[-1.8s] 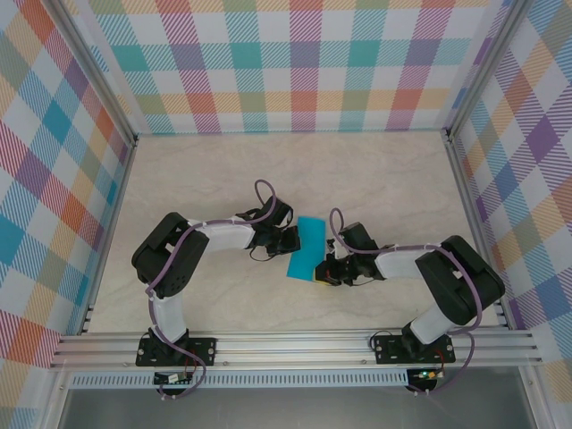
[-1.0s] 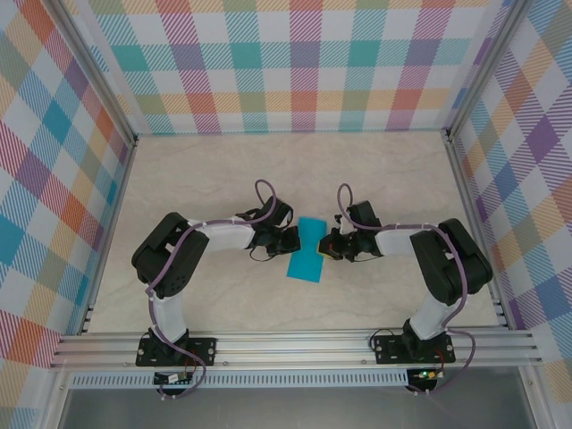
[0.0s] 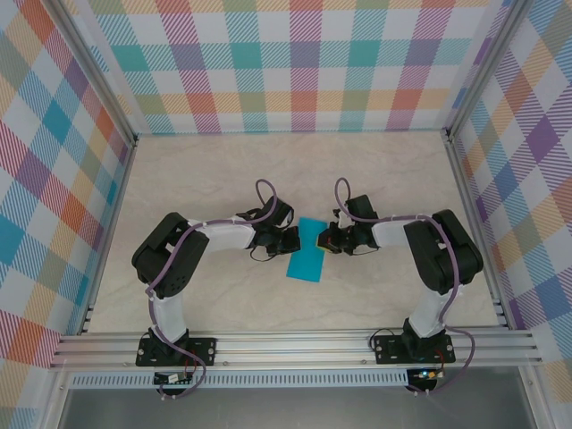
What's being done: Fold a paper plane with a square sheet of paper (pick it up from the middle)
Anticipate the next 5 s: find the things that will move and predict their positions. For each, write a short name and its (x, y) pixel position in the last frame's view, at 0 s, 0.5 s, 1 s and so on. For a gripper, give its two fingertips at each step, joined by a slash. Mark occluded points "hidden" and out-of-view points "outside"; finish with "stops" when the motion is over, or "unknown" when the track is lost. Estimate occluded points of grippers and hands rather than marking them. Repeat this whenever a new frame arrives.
robot's right gripper: (317, 245)/(317, 245) (319, 236)/(319, 236) (321, 237)/(321, 237) (320, 224)/(320, 224) (322, 229)/(322, 229) (323, 225)/(323, 225) (323, 223)/(323, 223) (323, 225)/(323, 225) (325, 224)/(325, 224) (307, 276)/(307, 276) (314, 271)/(314, 271)

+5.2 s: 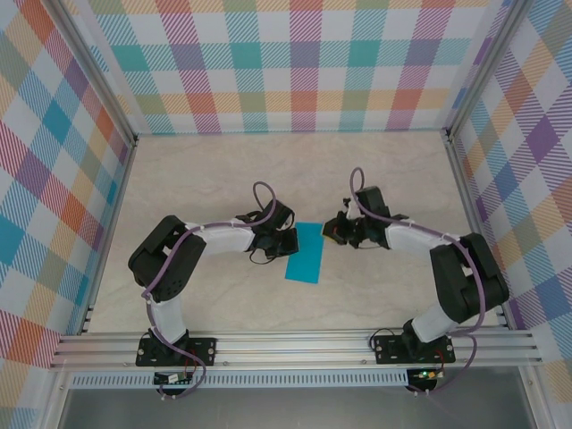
robot's left gripper: (295, 250)/(295, 250) (294, 251)/(294, 251) (294, 252)/(294, 251) (293, 252)/(294, 252) (293, 252)/(293, 252) (293, 252)/(293, 252) (293, 253)/(293, 253) (290, 253)/(290, 253) (273, 246)/(287, 240) (280, 249)/(294, 242) (281, 251)/(294, 244)
robot's right gripper: (321, 235)/(321, 235) (318, 223)/(318, 223) (318, 226)/(318, 226) (316, 234)/(316, 234) (317, 245)/(317, 245) (311, 275)/(311, 275) (314, 279)/(315, 280) (316, 279)/(317, 279) (316, 253)/(320, 254) (310, 252)/(319, 256) (310, 254)/(318, 258)

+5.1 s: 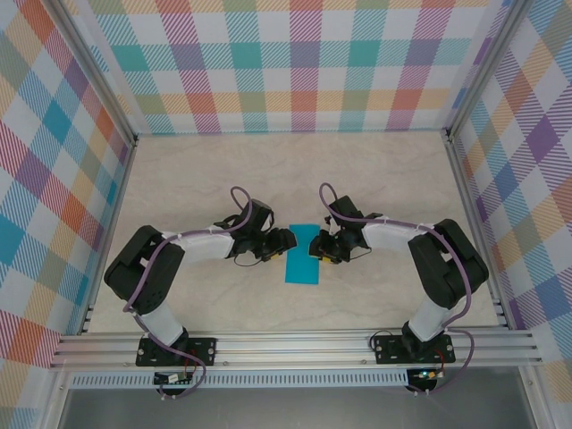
robot's left gripper: (281, 251)/(294, 245) (284, 251)/(296, 245) (287, 252)/(299, 246) (286, 251)/(299, 245) (286, 251)/(299, 245) (286, 251)/(300, 245) (289, 250)/(303, 243) (288, 229)/(305, 224) (290, 230)/(306, 225) (293, 233)/(308, 228) (292, 243)/(305, 236)

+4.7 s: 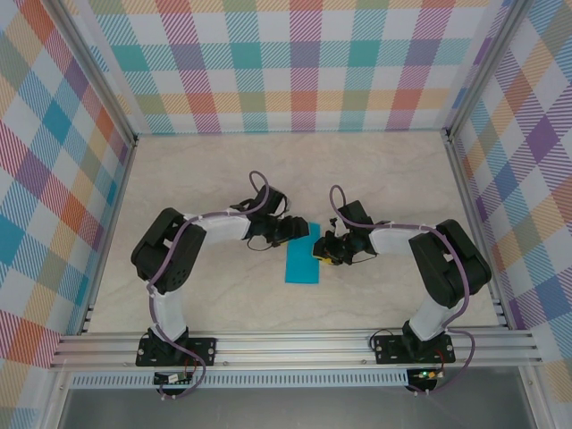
robot's left gripper: (292, 239)/(307, 233) (292, 247)/(305, 240) (292, 253)/(305, 246) (292, 260)/(302, 254) (293, 258)/(301, 253) (294, 259)/(302, 253) (296, 255)/(299, 253) (294, 257)/(296, 255) (294, 257)/(296, 256) (295, 255)/(297, 254) (284, 257)/(294, 251)
robot's right gripper: (314, 255)/(319, 258) (314, 255)/(319, 258) (314, 255)/(318, 258) (313, 254)/(318, 257) (313, 245)/(321, 249) (321, 245)/(330, 248) (308, 257)/(319, 256) (288, 283)/(301, 274) (288, 280)/(300, 271) (293, 275)/(297, 271) (298, 272)/(300, 271)

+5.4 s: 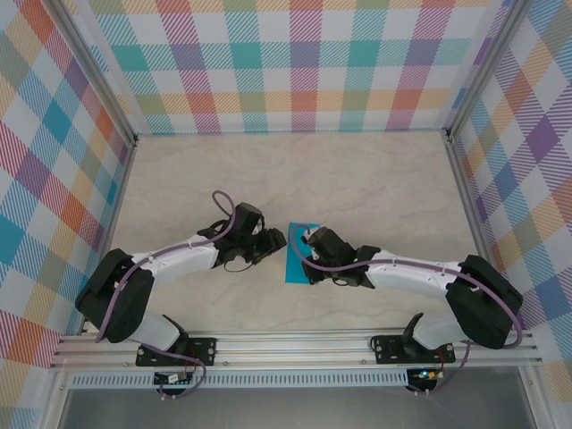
robot's left gripper: (271, 252)/(284, 244) (273, 253)/(285, 246) (279, 262)/(292, 257) (281, 262)/(293, 259) (290, 261)/(295, 260) (295, 261)/(297, 260) (295, 261)/(297, 261) (298, 258)/(298, 258) (304, 256)/(304, 256) stops
robot's right gripper: (305, 266)/(307, 266) (310, 263)/(313, 262) (312, 260)/(315, 259) stops

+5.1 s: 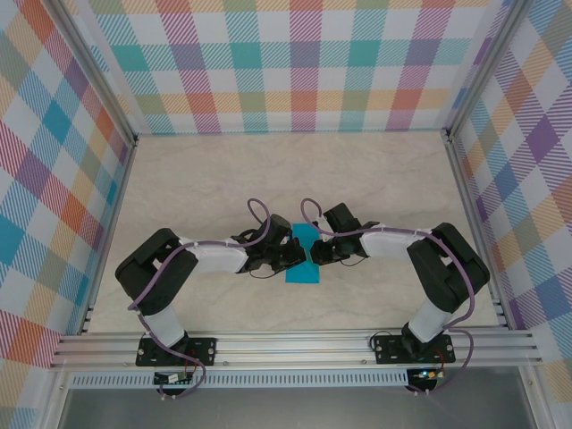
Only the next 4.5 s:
robot's right gripper: (313, 257)/(315, 256) (314, 257)/(316, 256) (314, 257)/(316, 256) (312, 255)/(319, 254) (309, 259)/(311, 259) (309, 270)/(310, 271) (306, 269)/(308, 270) (306, 270)/(308, 270) (309, 272)/(311, 273) (312, 275)/(314, 276)

